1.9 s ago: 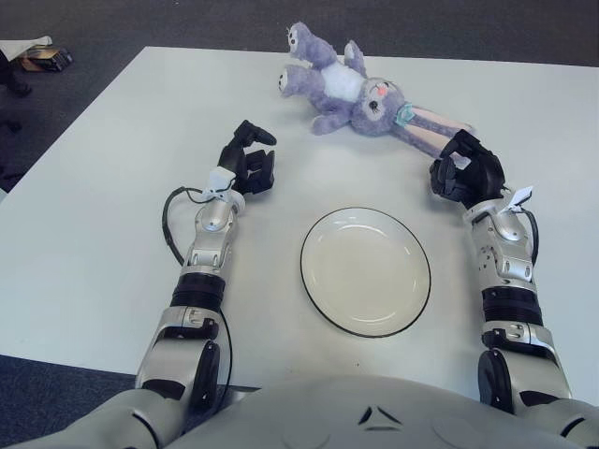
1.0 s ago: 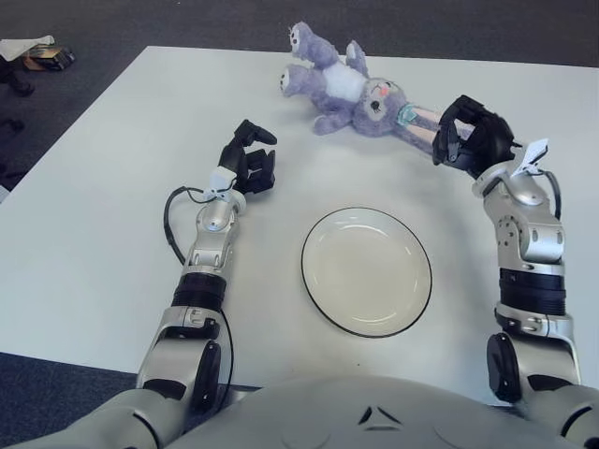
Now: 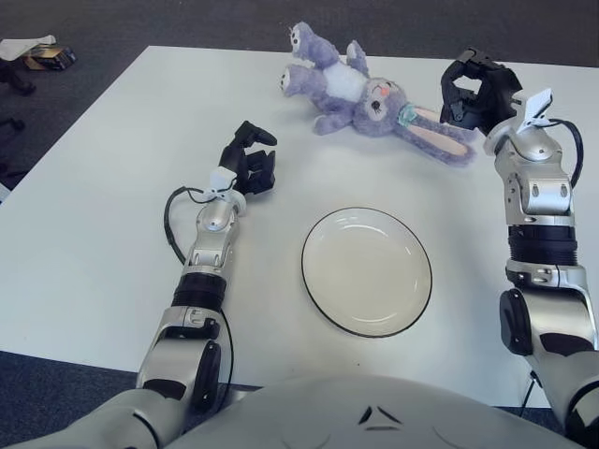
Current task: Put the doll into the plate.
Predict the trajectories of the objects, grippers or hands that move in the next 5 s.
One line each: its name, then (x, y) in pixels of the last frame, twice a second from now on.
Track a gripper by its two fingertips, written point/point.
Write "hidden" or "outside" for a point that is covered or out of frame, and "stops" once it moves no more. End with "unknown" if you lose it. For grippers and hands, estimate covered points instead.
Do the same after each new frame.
right gripper: (446, 89)/(444, 122) (423, 98)/(429, 100) (402, 107)/(414, 82) (390, 111)/(396, 76) (379, 115)/(379, 70) (371, 112)/(368, 63) (364, 111)/(360, 62) (356, 114)/(352, 66) (349, 114)/(348, 69) (348, 116)/(352, 72) (355, 110)/(365, 66)

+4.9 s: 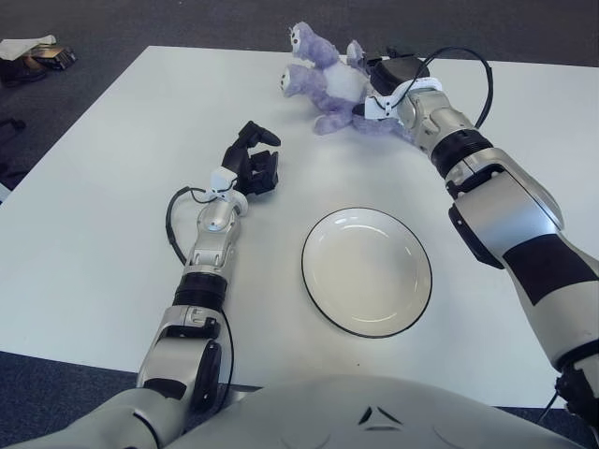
purple plush rabbit doll: (360, 97) (360, 97) (360, 97) (360, 97) (360, 97) (359, 99) (359, 100) (361, 100) (362, 101) (364, 106) (368, 113)
right gripper: (353, 110)/(362, 67) (361, 107)/(376, 62) (370, 108)/(385, 65) (376, 109)/(391, 68) (373, 123)/(387, 86) (370, 127)/(386, 95) (367, 130)/(384, 99) (371, 132)/(388, 101) (376, 134)/(393, 103) (383, 140)/(397, 110) (392, 148)/(403, 118)

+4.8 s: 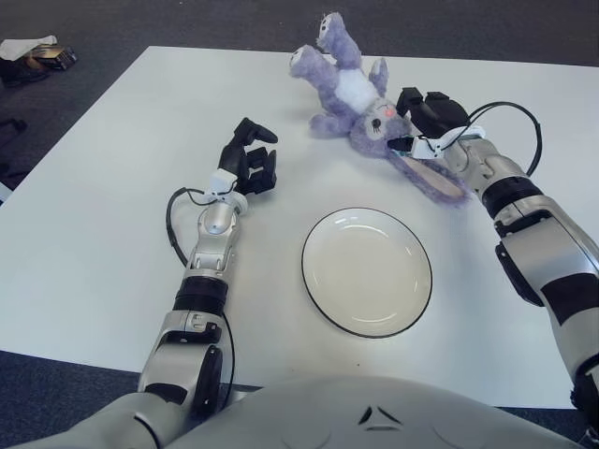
purple plush rabbit doll: (366, 110) (372, 118) (376, 125) (372, 128) stops
right gripper: (387, 144)/(400, 114) (399, 154)/(408, 124) (409, 161)/(416, 131) (411, 152)/(421, 127) (415, 123)/(423, 90) (422, 94)/(434, 57) (413, 103)/(421, 66) (400, 121)/(402, 83) (388, 138)/(384, 97) (379, 149)/(370, 108) (372, 157)/(362, 116)

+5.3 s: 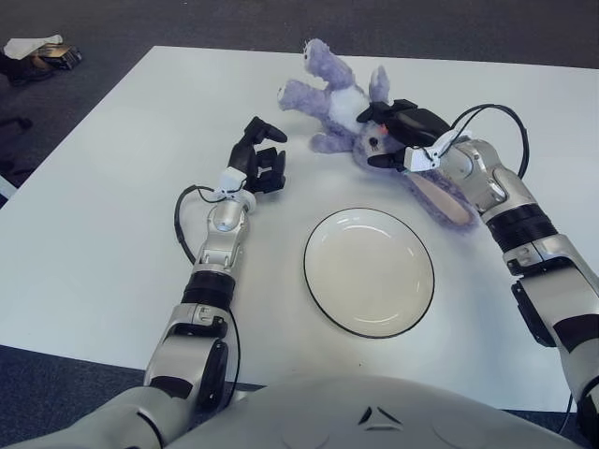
purple plush rabbit doll: (369, 131) (370, 132) (372, 130) (379, 127) (386, 124) (389, 123) (392, 123) stops
left gripper: (286, 140)/(284, 152) (288, 141)/(285, 152) (290, 141)/(288, 152) (293, 143)/(291, 154) (297, 144)/(294, 156) (297, 143)/(294, 156) (297, 143)/(294, 156) (297, 143)/(294, 156) (298, 143)/(295, 156) (296, 143)/(294, 156) (290, 144)/(288, 154)
right gripper: (368, 161)/(358, 121) (367, 166)/(357, 125) (369, 166)/(359, 125) (374, 163)/(368, 123) (380, 159)/(376, 120) (384, 157)/(383, 117) (387, 156)/(388, 116) (392, 156)/(390, 117) (396, 158)/(392, 118) (401, 160)/(394, 119) (405, 160)/(395, 116)

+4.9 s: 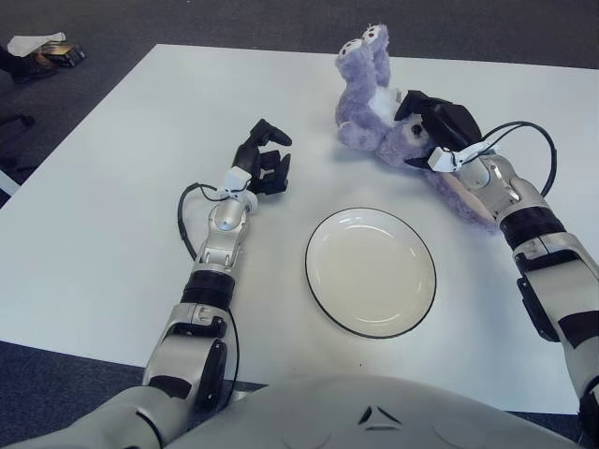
purple plush rabbit doll: (394, 127) (394, 112) (394, 99) (393, 97) (392, 107) (392, 128) (394, 144) (402, 155) (398, 155) (398, 148) (405, 150)
left gripper: (291, 144)/(289, 154) (285, 144)/(284, 152) (280, 143)/(279, 151) (279, 143)/(278, 151) (278, 143)/(278, 151) (275, 142)/(275, 150) (271, 141)/(271, 148) (257, 134)/(256, 138) (255, 120)/(252, 124) (256, 106)/(252, 110) (257, 102)/(254, 105)
right gripper: (405, 162)/(395, 119) (405, 152)/(397, 107) (406, 144)/(399, 96) (407, 144)/(399, 94) (409, 155)/(397, 103) (416, 177)/(400, 127) (429, 195)/(408, 146) (458, 207)/(425, 165) (455, 204)/(419, 165) (463, 200)/(425, 165) (472, 211)/(434, 173)

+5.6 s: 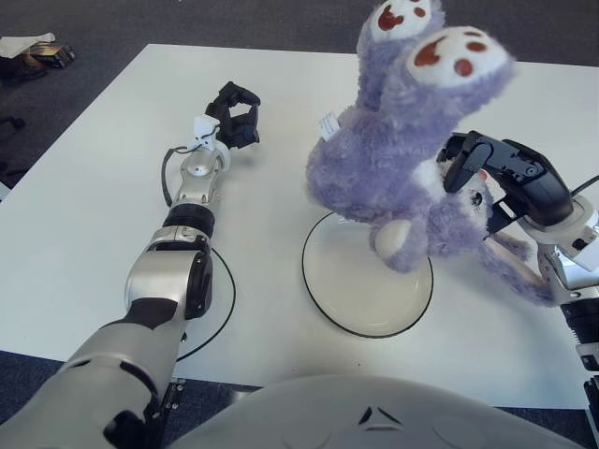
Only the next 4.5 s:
purple plush rabbit doll: (420, 161) (417, 164) (418, 164) (421, 163) (420, 164) (412, 187) (401, 215) (395, 241) (391, 238) (385, 234)
right gripper: (484, 238)/(448, 191) (485, 240)/(448, 193) (486, 240)/(450, 193) (491, 237)/(453, 193) (492, 236)/(452, 193) (488, 225)/(436, 174) (484, 211)/(415, 149) (472, 196)/(396, 131) (473, 192)/(402, 123) (483, 191)/(411, 113)

